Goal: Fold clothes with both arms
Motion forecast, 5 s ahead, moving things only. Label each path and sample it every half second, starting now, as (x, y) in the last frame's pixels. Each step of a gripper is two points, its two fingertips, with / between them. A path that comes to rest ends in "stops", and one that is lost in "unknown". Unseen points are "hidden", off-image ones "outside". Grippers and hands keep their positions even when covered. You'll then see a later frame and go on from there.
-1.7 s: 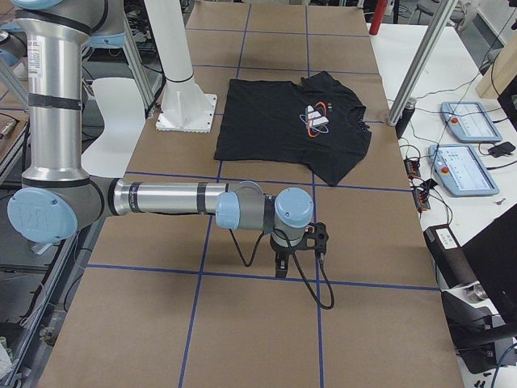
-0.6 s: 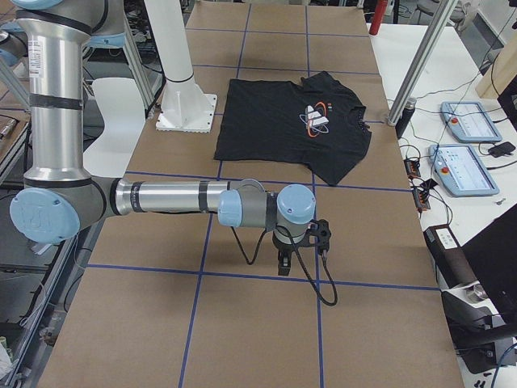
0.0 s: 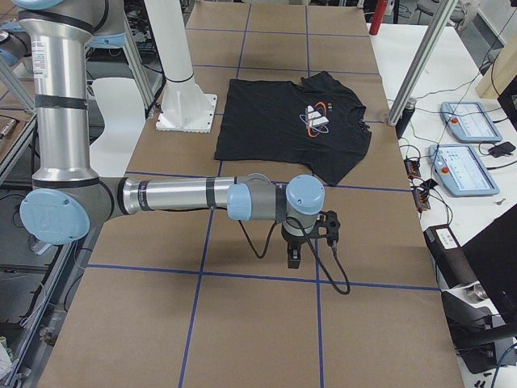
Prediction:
robot's left gripper: outside outside outside outside (326, 1)/(324, 6) (331, 14)/(329, 18) (335, 32)/(334, 36) (338, 38)/(336, 42) stops
robot's right gripper: (292, 233)/(292, 261) (314, 204)/(319, 230) (333, 171)/(343, 192) (338, 165)/(350, 183) (337, 161)/(348, 178) (337, 163)/(347, 178) (336, 168)/(346, 183) (332, 174)/(340, 188) (333, 178)/(338, 186) (335, 182)/(336, 182) (338, 162)/(338, 162)

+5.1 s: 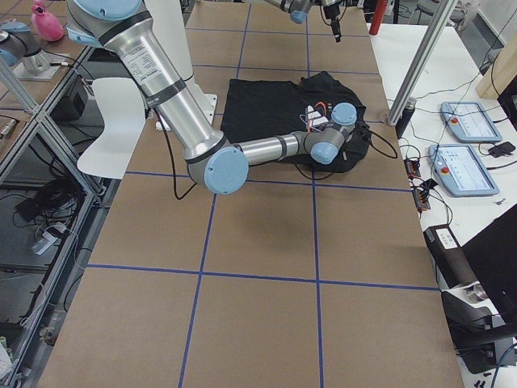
robot's left gripper: (340, 39)/(338, 43) (340, 40)/(339, 44) (340, 40)/(339, 44) (340, 47)/(339, 51) (335, 63)/(334, 68) (332, 65)/(331, 71) (328, 70)/(327, 74) (326, 72)/(325, 76) stops
robot's right gripper: (338, 154)/(338, 154) (339, 127)/(339, 127) (344, 122)/(344, 122) (346, 111)/(348, 119) (350, 97)/(353, 114) stops

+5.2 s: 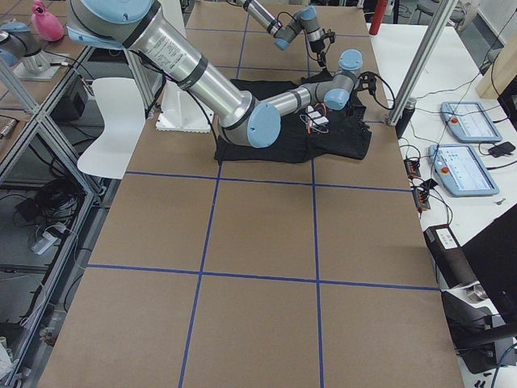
robot's left gripper: (325, 73)/(325, 73) (325, 69)/(325, 69) (327, 71)/(327, 71) (330, 87)/(330, 87) (333, 96)/(333, 96) (335, 98)/(335, 98) (339, 99)/(339, 99) (341, 100)/(341, 101) (339, 97)/(342, 99) (325, 86)/(327, 88) (300, 64)/(301, 65)
robot's right gripper: (346, 97)/(348, 114) (346, 98)/(348, 115) (346, 106)/(349, 124) (347, 117)/(349, 135) (346, 119)/(349, 137) (346, 120)/(348, 139) (345, 121)/(348, 139) (345, 122)/(348, 140) (345, 123)/(347, 141) (333, 126)/(334, 145) (309, 135)/(307, 155)

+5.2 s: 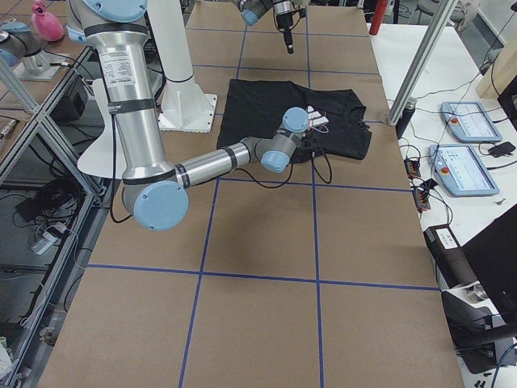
robot's left gripper: (291, 55)/(292, 56) (287, 50)/(288, 50) (288, 49)/(288, 49) (288, 49)/(288, 49) (288, 50)/(288, 49) (288, 50)/(288, 50) (288, 50)/(288, 50) (288, 50)/(288, 50) (288, 50)/(288, 50) (283, 54)/(283, 55) (261, 67)/(260, 70)
robot's right gripper: (289, 141)/(286, 161) (253, 148)/(248, 166) (228, 144)/(224, 162) (217, 143)/(214, 161) (215, 145)/(212, 161) (216, 148)/(213, 162) (217, 149)/(214, 162) (217, 152)/(215, 159) (217, 154)/(217, 154) (223, 148)/(223, 148) (225, 140)/(225, 141)

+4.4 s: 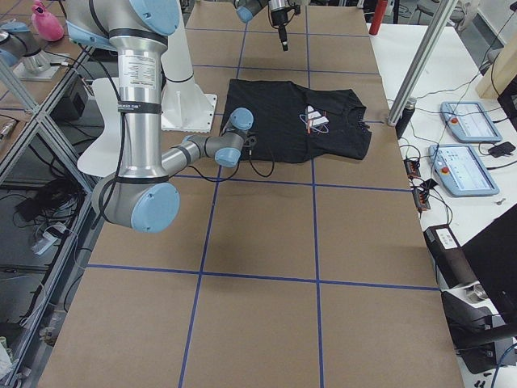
black printed T-shirt: (291, 123) (291, 123) (291, 123) (291, 123) (291, 123) (291, 123) (291, 123) (291, 123) (290, 122) (284, 122) (277, 121)
robot's left gripper: (286, 52)/(286, 52) (267, 64)/(266, 67) (247, 73)/(246, 78) (238, 77)/(237, 82) (235, 78)/(234, 83) (234, 79)/(233, 84) (233, 80)/(232, 85) (233, 82)/(232, 85) (233, 82)/(233, 82) (232, 73)/(232, 74) (225, 66)/(225, 66)
robot's right gripper: (222, 149)/(222, 150) (224, 142)/(224, 143) (225, 137)/(225, 137) (226, 136)/(226, 136) (226, 135)/(226, 136) (227, 135)/(227, 135) (227, 135)/(227, 135) (227, 135)/(227, 135) (227, 135)/(227, 135) (219, 131)/(219, 132) (205, 127)/(204, 128)

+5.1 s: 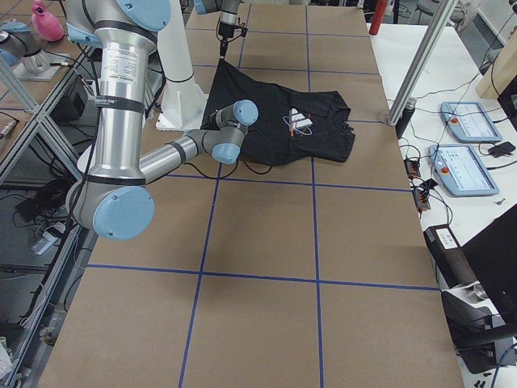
black printed T-shirt: (275, 121) (273, 120) (279, 120) (292, 123) (296, 122) (299, 122) (301, 121) stops
robot's left gripper: (222, 65)/(222, 65) (216, 58)/(216, 58) (235, 57)/(235, 57) (266, 58)/(266, 58) (286, 57)/(286, 57) (301, 66)/(301, 66) (308, 67)/(308, 68) (317, 72)/(317, 72) (322, 71)/(323, 71) stops
robot's right gripper: (202, 128)/(202, 129) (205, 133)/(205, 133) (231, 129)/(231, 130) (255, 126)/(255, 127) (281, 130)/(281, 130) (298, 132)/(298, 133) (311, 134)/(311, 135) (322, 138)/(321, 139) (327, 143)/(327, 144) (328, 150)/(328, 151) (329, 145)/(329, 146)

